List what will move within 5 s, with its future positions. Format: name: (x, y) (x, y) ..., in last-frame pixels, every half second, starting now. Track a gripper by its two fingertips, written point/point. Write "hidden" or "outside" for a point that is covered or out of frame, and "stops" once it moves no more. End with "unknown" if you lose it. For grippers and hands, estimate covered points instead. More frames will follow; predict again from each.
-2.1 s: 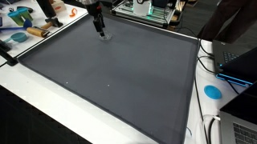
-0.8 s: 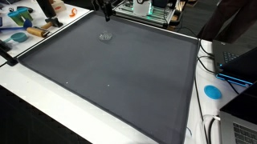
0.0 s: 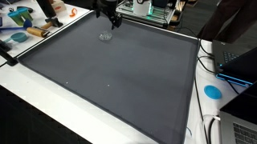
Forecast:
gripper: (98, 17)/(112, 28) (99, 18)/(113, 29) (100, 20)/(114, 31) (98, 21)/(112, 32) (94, 20)/(107, 30) (86, 15)/(96, 24) (80, 14)/(84, 20) (84, 18)/(84, 22) (89, 20)/(88, 21) stops

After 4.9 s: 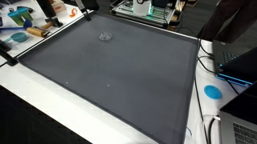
gripper: (90, 21)/(89, 20) (90, 21)/(90, 21) (90, 22)/(91, 21) (89, 20)/(95, 21) (87, 17)/(98, 20) (92, 13)/(106, 17) (95, 9)/(110, 13) (96, 7)/(111, 11) (96, 8)/(111, 11) (96, 8)/(111, 11) (93, 21)/(109, 20)

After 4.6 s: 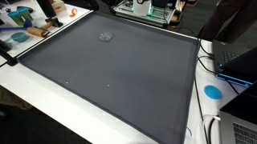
gripper: (95, 10)/(111, 12) (93, 23)/(109, 22) (96, 29)/(110, 26) (99, 31)/(112, 27) (99, 34)/(113, 31) (100, 37)/(111, 34) (103, 37)/(107, 36) stops

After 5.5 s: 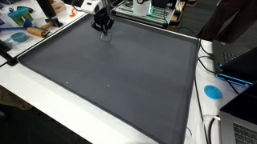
clear crumpled plastic wrap: (106, 36) (106, 36) (106, 35) (106, 34) (106, 34) (105, 34) (105, 33) (105, 32) (104, 31) stops
gripper: (105, 35)/(106, 35) (105, 34)/(106, 34) (105, 33)/(107, 33) (106, 31)/(107, 30) (105, 30)/(107, 30) (105, 31)/(106, 30) (103, 30)/(105, 30) (105, 25)/(107, 25) (102, 24)/(104, 24) (104, 26)/(106, 25) (101, 25)/(103, 25)

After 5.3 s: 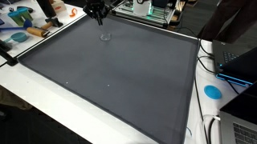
clear crumpled plastic wrap: (103, 30) (102, 30) (97, 30) (96, 32) (97, 34) (99, 36) stops
gripper: (100, 25)/(101, 24) (98, 24)/(103, 24) (93, 23)/(106, 23) (89, 20)/(105, 23) (90, 20)/(106, 23) (92, 16)/(109, 18) (94, 9)/(113, 13) (95, 10)/(115, 16) (96, 16)/(115, 22) (96, 19)/(114, 26) (95, 20)/(113, 28)

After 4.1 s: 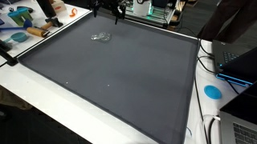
gripper: (96, 16)/(115, 23) (96, 19)/(114, 27) (95, 20)/(113, 28) (91, 17)/(109, 27) (83, 14)/(100, 23) (74, 11)/(87, 17) (75, 12)/(84, 14) (81, 15)/(87, 13) (84, 18)/(89, 14) (87, 18)/(91, 14) (88, 18)/(93, 14)

